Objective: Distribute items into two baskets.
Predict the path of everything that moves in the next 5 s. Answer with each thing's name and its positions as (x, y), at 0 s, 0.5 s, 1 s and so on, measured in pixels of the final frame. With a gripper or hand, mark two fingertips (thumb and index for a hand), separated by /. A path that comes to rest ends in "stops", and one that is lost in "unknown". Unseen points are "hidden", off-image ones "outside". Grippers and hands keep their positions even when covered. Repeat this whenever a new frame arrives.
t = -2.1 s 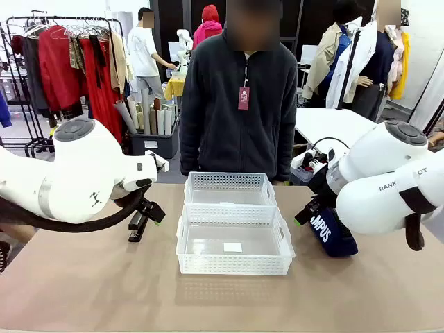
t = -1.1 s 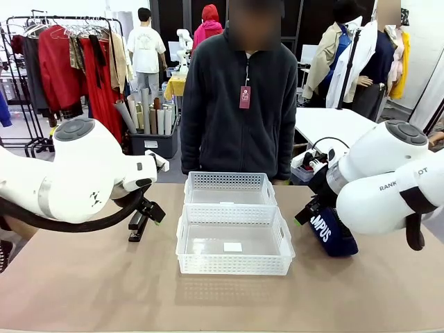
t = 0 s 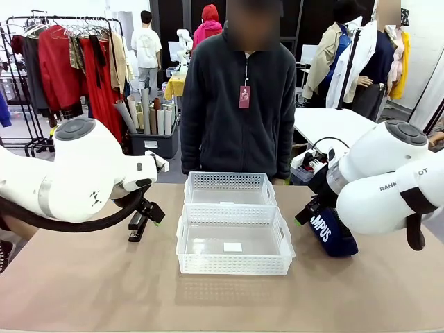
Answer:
robot's left gripper: (159, 223)/(135, 209) (153, 224)/(130, 211) (158, 207)/(133, 197) (159, 210)/(133, 200) (159, 210)/(133, 200) (162, 203)/(136, 196) (183, 166)/(158, 174) (183, 150)/(162, 165) (185, 148)/(165, 165) (175, 104)/(166, 135) (158, 86)/(157, 122)
robot's right gripper: (316, 208)/(296, 222) (320, 202)/(299, 218) (322, 194)/(298, 213) (324, 195)/(299, 213) (323, 197)/(298, 213) (300, 199)/(274, 202) (301, 172)/(279, 159) (302, 166)/(285, 147) (299, 168)/(283, 147) (301, 135)/(299, 99) (313, 125)/(314, 89)

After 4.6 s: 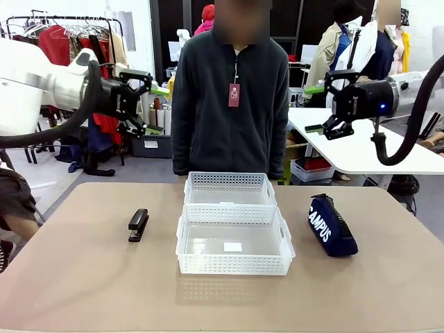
hand on the right: (268, 190)/(272, 196) (268, 190)/(272, 196) (268, 190)/(272, 196) (273, 187)/(278, 191) (288, 166)/(293, 170) (301, 142)/(307, 153) (303, 148)/(312, 165) (305, 154)/(317, 178) (306, 153)/(319, 179) (306, 151)/(320, 177) (306, 149)/(321, 175)
robot's left gripper: (170, 97)/(164, 130) (156, 87)/(156, 123) (151, 87)/(150, 123) stops
robot's right gripper: (304, 130)/(303, 93) (314, 126)/(316, 90) (319, 125)/(323, 90) (320, 125)/(324, 90) (320, 125)/(324, 90) (320, 125)/(324, 90) (320, 125)/(324, 90) (320, 125)/(324, 90) (320, 125)/(324, 90) (318, 130)/(319, 95) (326, 136)/(312, 106)

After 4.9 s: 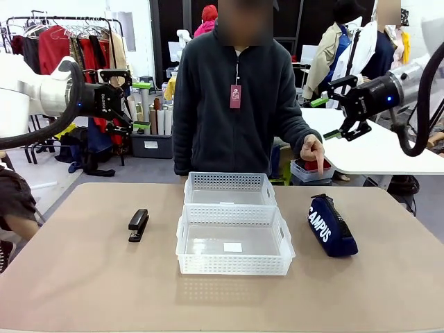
navy CAMPUS pencil case: (332, 227) (332, 227) (332, 227) (332, 227) (332, 227) (332, 227) (332, 227) (332, 227) (334, 225) (336, 214) (336, 187)
hand on the right: (307, 149)/(321, 176) (305, 148)/(319, 175) (305, 148)/(319, 175) (307, 150)/(322, 176) (308, 151)/(323, 177) (307, 153)/(321, 179) (306, 156)/(318, 181) (303, 157)/(315, 183) (298, 156)/(307, 176) (286, 159)/(289, 168) (271, 187)/(275, 193)
robot's right gripper: (322, 136)/(312, 105) (345, 154)/(319, 133) (369, 173)/(335, 164) (370, 174)/(336, 165) (365, 196)/(331, 192) (352, 208)/(321, 205) (348, 216)/(317, 214) (346, 221)/(320, 219) (338, 222)/(328, 221) (338, 211)/(334, 210) (338, 176)/(334, 176)

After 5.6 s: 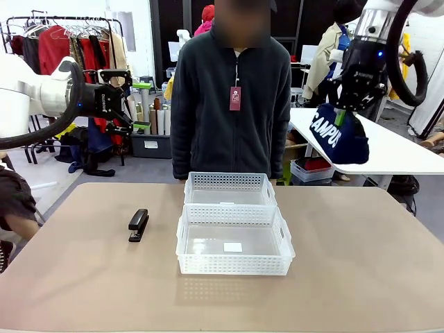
navy CAMPUS pencil case: (340, 135) (341, 121) (340, 122) (340, 122) (340, 122) (340, 122) (336, 125) (323, 120) (303, 117) (281, 121) (257, 130)
hand on the left: (186, 190)/(182, 196) (185, 191)/(182, 197) (184, 191)/(180, 197) (182, 191)/(178, 197) (179, 191)/(175, 197) (178, 190)/(174, 197) (184, 188)/(180, 194) (187, 186)/(183, 192) (187, 185)/(184, 191) (187, 185)/(184, 191) (189, 164)/(187, 171)
hand on the right: (268, 189)/(272, 196) (268, 189)/(271, 196) (272, 153)/(278, 161) (269, 134)/(275, 147) (256, 141)/(260, 162) (245, 145)/(247, 172) (248, 141)/(250, 165) (250, 139)/(252, 162) (250, 139)/(252, 161) (249, 139)/(251, 161) (250, 149)/(247, 158)
robot's right gripper: (341, 127)/(338, 127) (344, 112)/(340, 111) (343, 113)/(339, 112) (343, 113)/(339, 112) (343, 113)/(339, 112) (343, 113)/(339, 112) (341, 117)/(338, 116) (330, 116)/(327, 116) (303, 108)/(302, 108) (287, 114)/(286, 115) (264, 126)/(263, 127)

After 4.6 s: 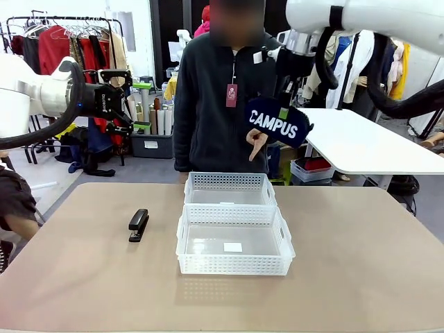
navy CAMPUS pencil case: (277, 122) (253, 133) (246, 136) (242, 138) (242, 138) (242, 138) (242, 138) (242, 138) (239, 149) (237, 171) (237, 186)
hand on the left: (187, 185)/(184, 191) (189, 159)/(187, 166) (199, 137)/(178, 135) (203, 123)/(173, 116) (202, 120)/(178, 117) (200, 130)/(190, 139) (197, 164)/(202, 177) (196, 165)/(201, 178) stops
hand on the right: (249, 139)/(250, 161) (250, 151)/(246, 157) (262, 169)/(263, 175) (267, 182)/(272, 187) (267, 183)/(272, 188) (267, 181)/(272, 185) (262, 180)/(265, 186) stops
robot's right gripper: (283, 116)/(282, 117) (261, 127)/(260, 128) (251, 130)/(251, 131) (250, 132)/(250, 134) (250, 132)/(250, 134) (250, 132)/(250, 134) (250, 132)/(250, 134) (250, 132)/(250, 134) (249, 140)/(249, 142) (245, 167)/(246, 168) (245, 182)/(246, 184)

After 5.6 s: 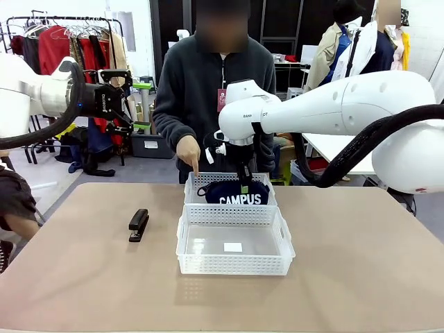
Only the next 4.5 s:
hand on the left: (192, 164)/(196, 177) (192, 158)/(197, 172) (192, 153)/(189, 161) (183, 175)/(180, 182) (178, 185)/(175, 192) (177, 185)/(174, 192) (178, 185)/(176, 192) (182, 185)/(179, 192) (185, 185)/(182, 192) (188, 185)/(186, 191)
hand on the right: (264, 182)/(267, 189) (264, 182)/(267, 189) (264, 183)/(268, 189) outside outside (255, 171)/(259, 177) outside outside outside outside
robot's right gripper: (244, 191)/(245, 192) (242, 186)/(245, 194) (242, 174)/(245, 187) (244, 168)/(244, 181) (243, 168)/(243, 180) (243, 169)/(242, 181) (252, 155)/(246, 159) (259, 145)/(250, 145) (265, 143)/(255, 141) (264, 144)/(255, 142)

